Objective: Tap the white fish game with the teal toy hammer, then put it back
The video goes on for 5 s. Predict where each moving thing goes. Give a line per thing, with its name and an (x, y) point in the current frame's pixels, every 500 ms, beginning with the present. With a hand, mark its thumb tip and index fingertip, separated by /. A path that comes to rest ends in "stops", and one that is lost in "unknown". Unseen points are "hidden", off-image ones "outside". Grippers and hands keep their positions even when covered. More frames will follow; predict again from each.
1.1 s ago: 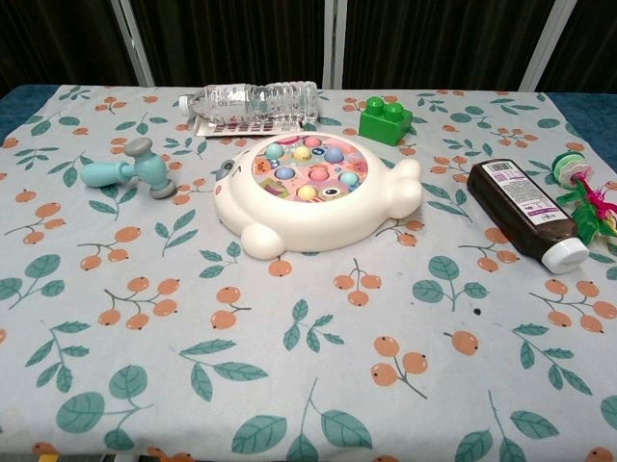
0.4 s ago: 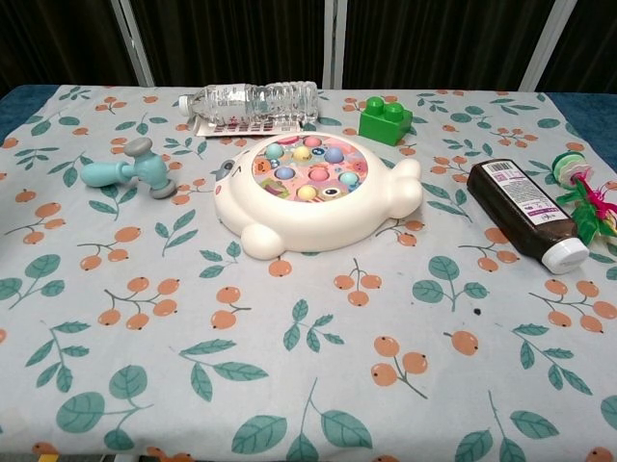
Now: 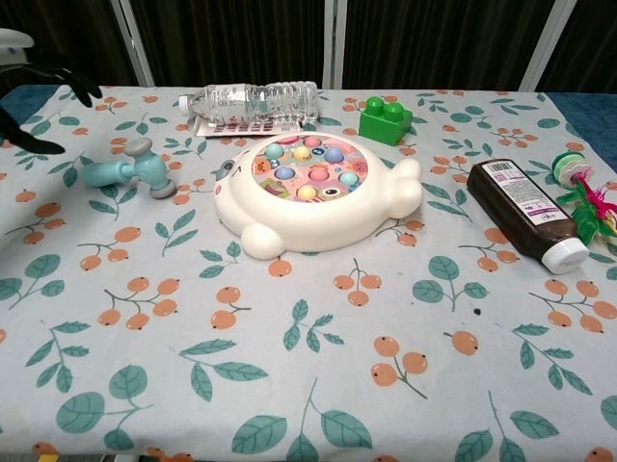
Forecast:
teal toy hammer: (132, 170) (132, 170) (132, 170) (132, 169) (129, 162) (123, 151) (139, 113) (207, 113) (240, 102) (244, 117) (243, 110)
five-fingered robot hand: (64, 150)/(100, 96) (127, 179)/(154, 143) (136, 179)/(148, 147) (141, 179)/(151, 151) (138, 172)/(147, 146) (131, 162)/(141, 138) (151, 125)/(161, 100) (219, 125)/(236, 102) (254, 113)/(268, 89) (258, 128)/(270, 104) (259, 123)/(272, 98)

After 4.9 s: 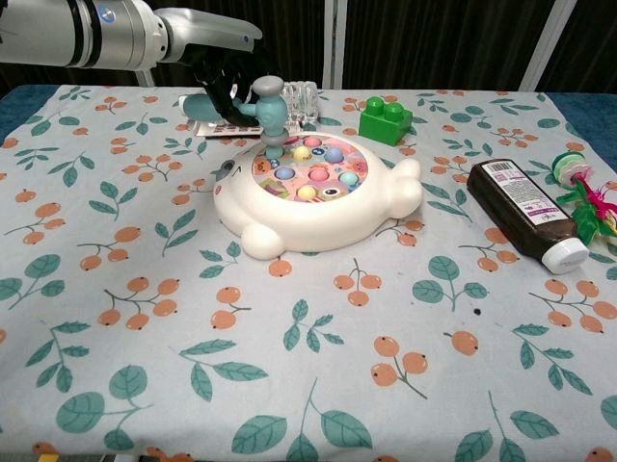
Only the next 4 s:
teal toy hammer: (243, 110) (245, 113) (204, 109) (155, 154) (143, 170) (137, 172) stops
five-fingered robot hand: (258, 122)/(272, 97) (260, 125)/(271, 100) (220, 123)/(231, 96) (170, 165)/(183, 137) (155, 178)/(172, 155) (149, 182)/(173, 162) (141, 187)/(171, 162) (132, 178)/(164, 146) outside

